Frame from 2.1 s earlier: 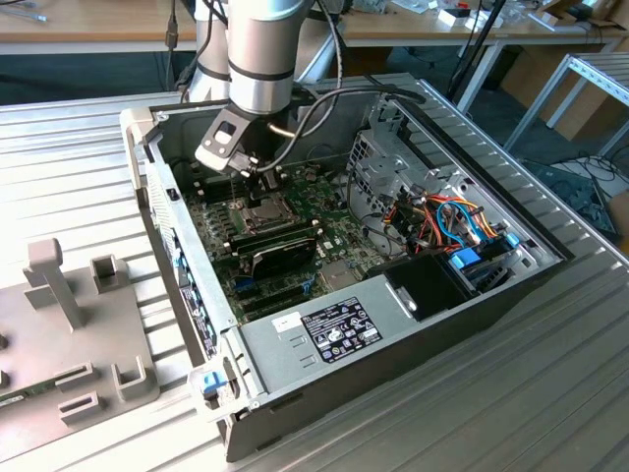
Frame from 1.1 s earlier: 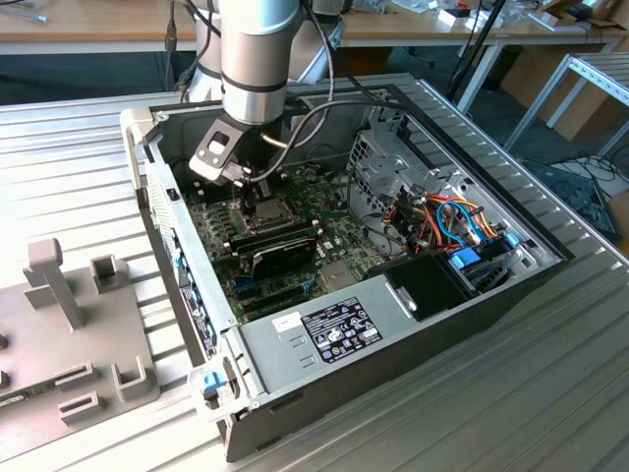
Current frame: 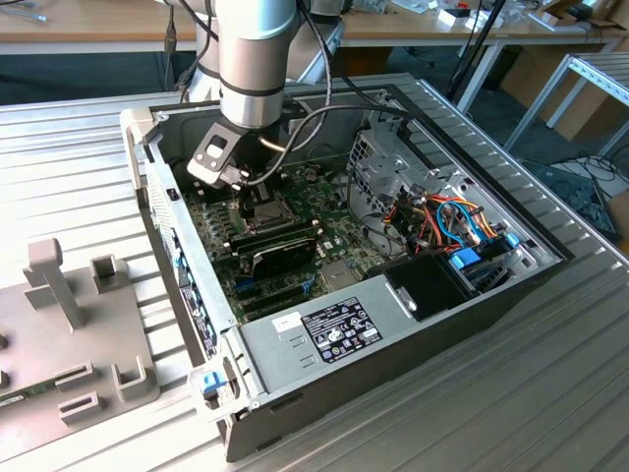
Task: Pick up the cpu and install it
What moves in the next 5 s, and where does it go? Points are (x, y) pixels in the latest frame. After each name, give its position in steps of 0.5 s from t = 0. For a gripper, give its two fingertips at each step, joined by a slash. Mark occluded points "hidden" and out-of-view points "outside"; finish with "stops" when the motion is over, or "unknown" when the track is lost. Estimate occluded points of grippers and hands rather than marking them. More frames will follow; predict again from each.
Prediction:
gripper: (249, 211)/(249, 211) (249, 212)/(248, 212) (249, 212)/(248, 212) (249, 212)/(248, 212) (249, 210)/(249, 210) (249, 207)/(249, 207) (250, 203)/(249, 203) (250, 200)/(250, 200) (250, 197)/(250, 197) (251, 197)/(251, 196) (258, 195)/(258, 195)

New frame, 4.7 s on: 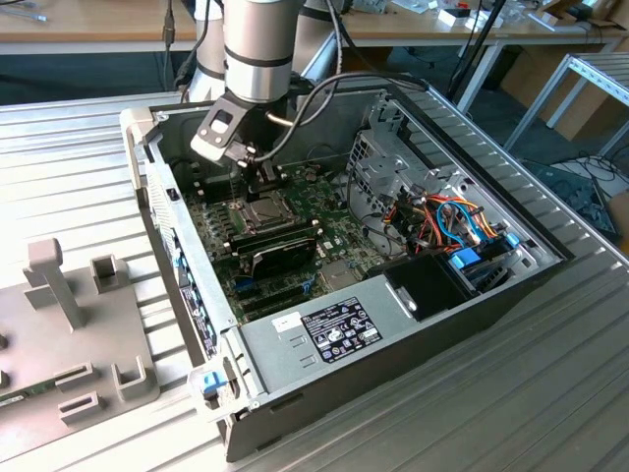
gripper: (253, 196)/(253, 196) (261, 194)/(261, 194) (268, 193)/(267, 192) (268, 193)/(268, 192) (268, 193)/(268, 192) (268, 193)/(268, 192) (267, 193)/(267, 193) (243, 199)/(243, 198) (239, 200)/(239, 200) (235, 201)/(235, 201) (234, 201)/(233, 201)

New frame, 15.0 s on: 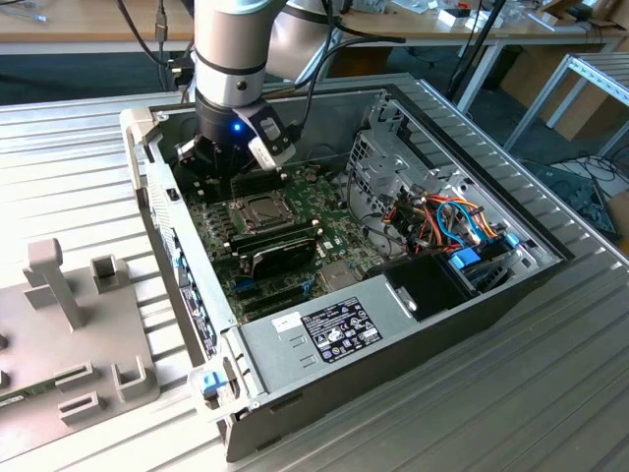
metal CPU socket lever: (233, 187) (233, 187) (233, 187) (233, 187) (234, 186) (235, 185) (242, 186) (251, 187) stops
gripper: (224, 188)/(224, 188) (224, 185)/(224, 185) (223, 182)/(223, 182) (225, 180)/(225, 180) (228, 180)/(227, 180) (232, 179)/(231, 179) (237, 178)/(237, 178) (243, 176)/(242, 176) (247, 175)/(246, 175) stops

